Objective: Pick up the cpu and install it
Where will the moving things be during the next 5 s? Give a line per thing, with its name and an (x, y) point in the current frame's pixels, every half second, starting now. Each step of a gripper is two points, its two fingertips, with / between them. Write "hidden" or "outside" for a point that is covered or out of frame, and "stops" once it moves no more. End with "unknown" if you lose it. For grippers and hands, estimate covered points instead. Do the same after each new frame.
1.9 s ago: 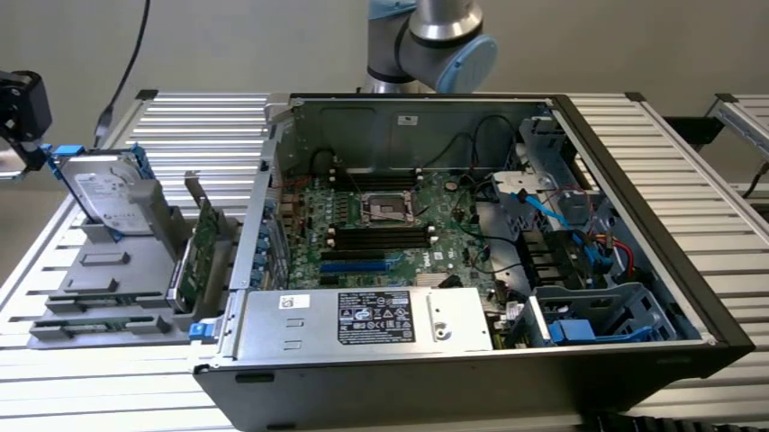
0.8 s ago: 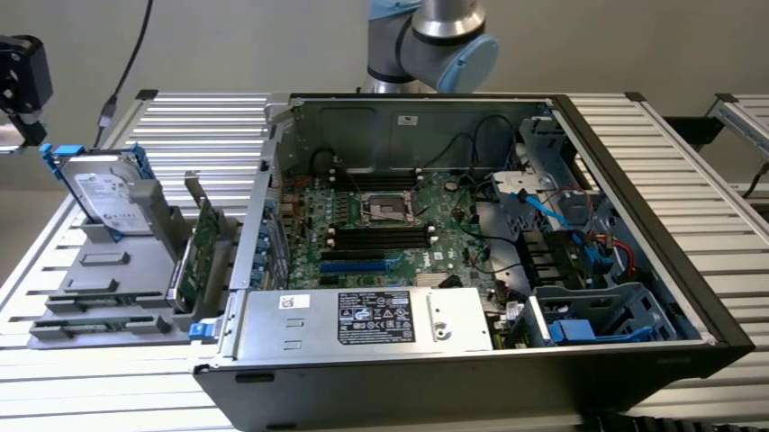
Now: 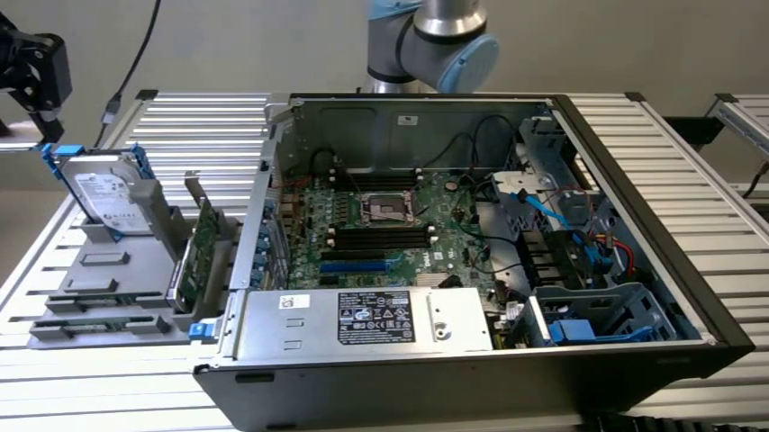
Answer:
silver CPU chip: (19, 136) (36, 133) (52, 130) (70, 126) (88, 122) (106, 119) (125, 115) (143, 112) (162, 109) (181, 106) (200, 104)
gripper: (54, 140)/(2, 139) (68, 137)/(17, 136) (85, 134)/(35, 132) (103, 130)/(54, 128) (120, 126)/(72, 124) (138, 122)/(91, 120) (155, 118)/(110, 116) (173, 115)/(128, 113) (190, 112)/(146, 110) (207, 109)/(164, 107) (226, 107)/(184, 105)

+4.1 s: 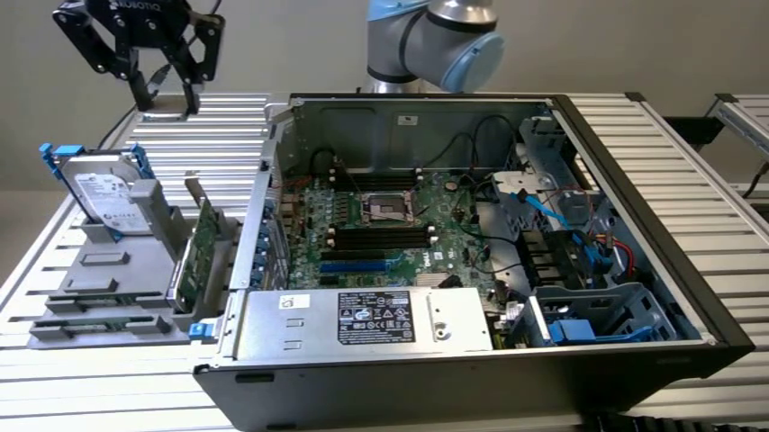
silver CPU chip: (166, 108) (185, 106) (204, 104) (223, 102) (242, 100) (262, 98) (282, 97) (302, 96) (321, 94) (335, 94) (343, 94)
gripper: (194, 111)/(150, 109) (211, 109)/(168, 106) (230, 107)/(188, 104) (249, 105)/(207, 102) (267, 104)/(226, 101) (286, 102)/(246, 99) (306, 101)/(266, 98) (325, 100)/(286, 97) (345, 99)/(306, 96) (356, 98)/(318, 95) (362, 98)/(325, 96)

